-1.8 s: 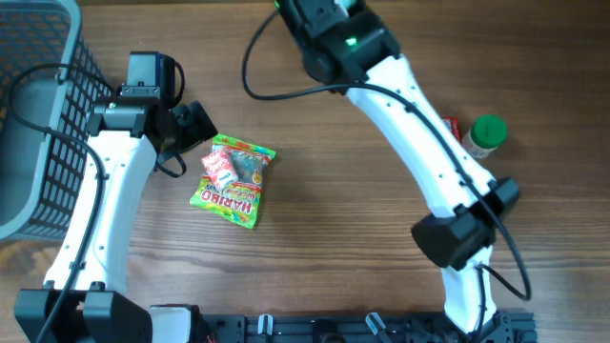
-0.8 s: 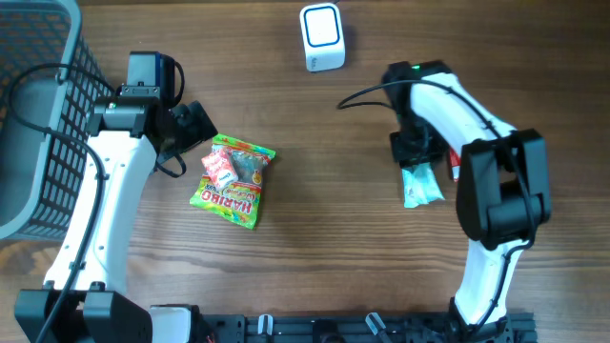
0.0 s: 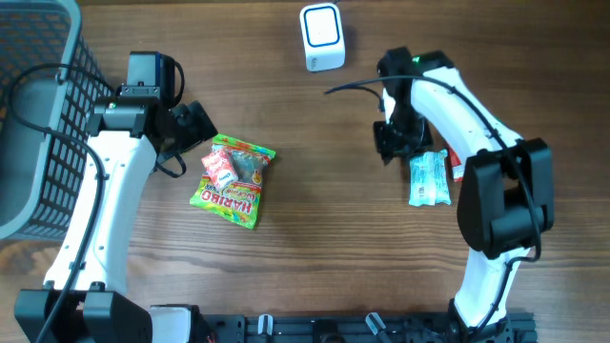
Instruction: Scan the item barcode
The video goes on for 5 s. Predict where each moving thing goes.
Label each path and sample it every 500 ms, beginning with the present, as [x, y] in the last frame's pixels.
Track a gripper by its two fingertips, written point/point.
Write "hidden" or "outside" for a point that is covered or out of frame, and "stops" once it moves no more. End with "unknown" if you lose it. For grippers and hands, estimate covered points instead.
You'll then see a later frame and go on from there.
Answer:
light teal packet: [429, 176] [438, 179] [457, 186] [458, 187] [458, 187] [456, 188] [459, 187] [466, 184] stops
robot's right gripper: [386, 164]/[400, 163] [407, 176]/[420, 175] [420, 182]/[437, 181] [423, 193]/[440, 193] [416, 180]/[429, 180] [409, 178]/[425, 179] [432, 192]/[447, 195] [364, 155]/[381, 157] [302, 161]/[332, 162] [292, 169]/[318, 169] [286, 155]/[309, 151]

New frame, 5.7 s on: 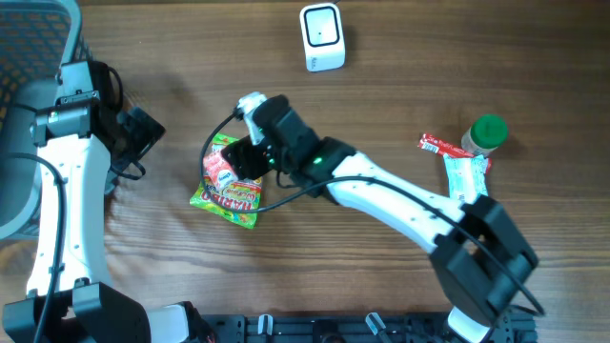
small pink packet: [219, 169] [219, 169] [219, 169] [218, 169] [242, 167] [305, 157] [368, 148] [359, 145] [350, 142] hidden hidden
robot's right gripper: [224, 155]/[248, 141] [221, 161]/[234, 152] [221, 166]/[233, 158] [224, 172]/[235, 165] [239, 146]/[240, 146] [334, 160]/[335, 160] [376, 146]/[376, 146] [365, 145]/[365, 145] [359, 140]/[359, 140] [355, 127]/[356, 127] [382, 91]/[384, 91]

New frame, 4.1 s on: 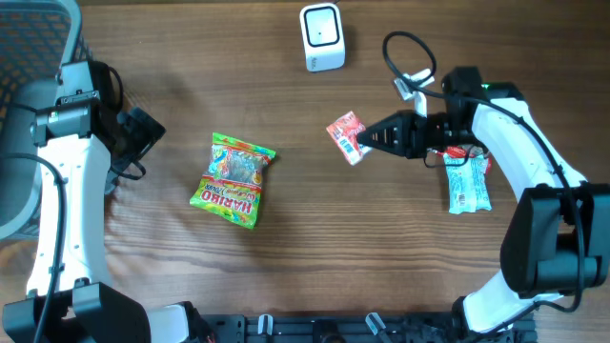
small pink packet: [349, 137] hidden hidden hidden hidden hidden [326, 14] [365, 69] [403, 144] [418, 171] [421, 172]
robot's right gripper: [358, 135]/[357, 135] [356, 134]/[357, 134] [389, 72]/[391, 72] [362, 15]/[365, 15] [336, 29]/[337, 28] [331, 27]/[333, 26] [329, 20]/[330, 19] [359, 44]/[361, 43] [408, 150]/[410, 150] [404, 160]/[430, 156] [393, 165]/[393, 165]

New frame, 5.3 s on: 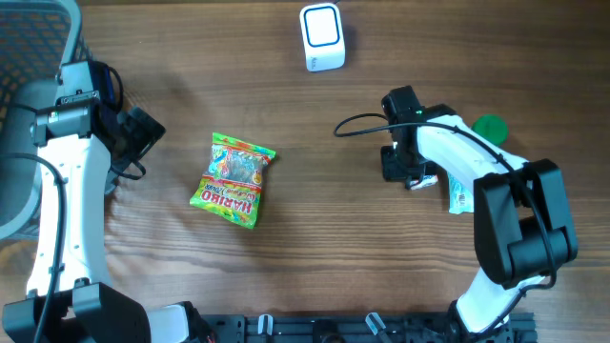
green Haribo bag: [234, 180] [234, 180] [234, 180] [234, 180] [234, 180] [234, 180] [236, 181] [254, 176] [282, 166] [274, 165] [273, 163]
robot's left gripper: [116, 175]/[151, 137] [116, 175]/[151, 137] [116, 175]/[151, 137] [116, 175]/[151, 137] [139, 155]/[162, 130] [209, 162]/[214, 160] [197, 183]/[220, 174] [230, 188]/[240, 183] [262, 182]/[269, 181] [245, 165]/[250, 163] [248, 150]/[253, 148]
robot's right gripper: [403, 175]/[403, 175] [414, 175]/[415, 175] [300, 145]/[332, 151] [260, 172]/[299, 177] [282, 163]/[319, 171] [303, 154]/[338, 163] [303, 155]/[338, 163] [302, 157]/[336, 165] [310, 161]/[340, 164] [306, 166]/[307, 166] [285, 170]/[286, 170]

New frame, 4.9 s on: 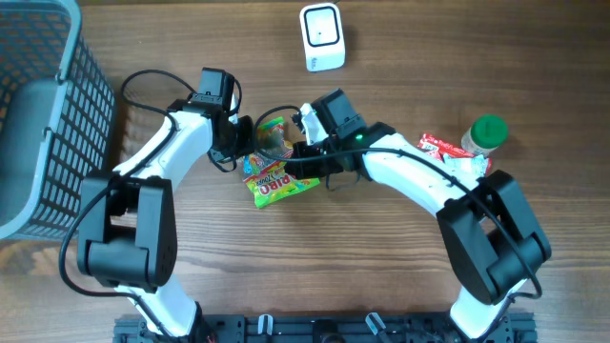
green Haribo bag: [274, 163] [273, 164] [273, 164] [273, 165] [274, 167] [274, 167] [288, 170] [306, 180] [302, 179] [340, 157] hidden
robot's left gripper: [247, 150]/[252, 148] [248, 150]/[252, 149] [249, 150]/[251, 149] [249, 149]/[251, 149] [238, 143]/[242, 141] [232, 145]/[235, 144] [253, 152]/[257, 151] [271, 158]/[275, 157] [271, 159]/[274, 158] [225, 135]/[232, 132] [224, 136]/[232, 133]
robot's right gripper: [287, 170]/[287, 170] [283, 199]/[284, 199] [270, 185]/[271, 185] [274, 189]/[274, 189] [267, 199]/[275, 200] [287, 153]/[306, 150] [297, 149]/[318, 145] [310, 150]/[329, 155] [299, 159]/[301, 160] [339, 138]/[342, 138] [393, 136]/[396, 136]

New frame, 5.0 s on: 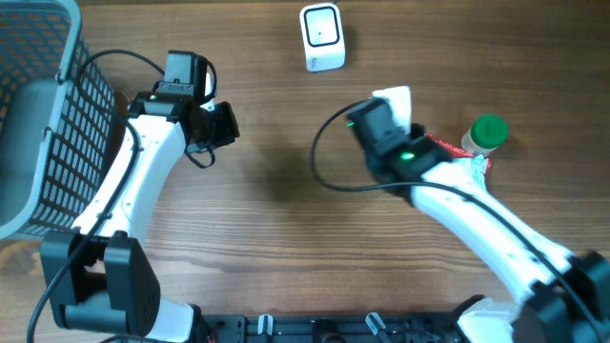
green Haribo bag: hidden [346, 161] [329, 169] [326, 174] [325, 175] [323, 176] [320, 176] [322, 177] [324, 179] stops
robot's left gripper: [224, 136]/[232, 133] [224, 139]/[233, 136] [224, 140]/[233, 137] [270, 143]/[272, 143] [294, 161]/[297, 161] [286, 180]/[290, 180] [281, 165]/[289, 164] [294, 146]/[294, 146] [295, 160]/[295, 160] [295, 160]/[295, 160] [304, 170]/[305, 170]
robot's right gripper: [393, 136]/[396, 136] [325, 159]/[330, 157] [285, 155]/[315, 144] [341, 152]/[345, 152] [337, 184]/[337, 184] [344, 178]/[356, 180] [355, 174]/[378, 179] [352, 177]/[375, 183] [342, 177]/[359, 186] [339, 174]/[355, 183] [318, 171]/[330, 177]

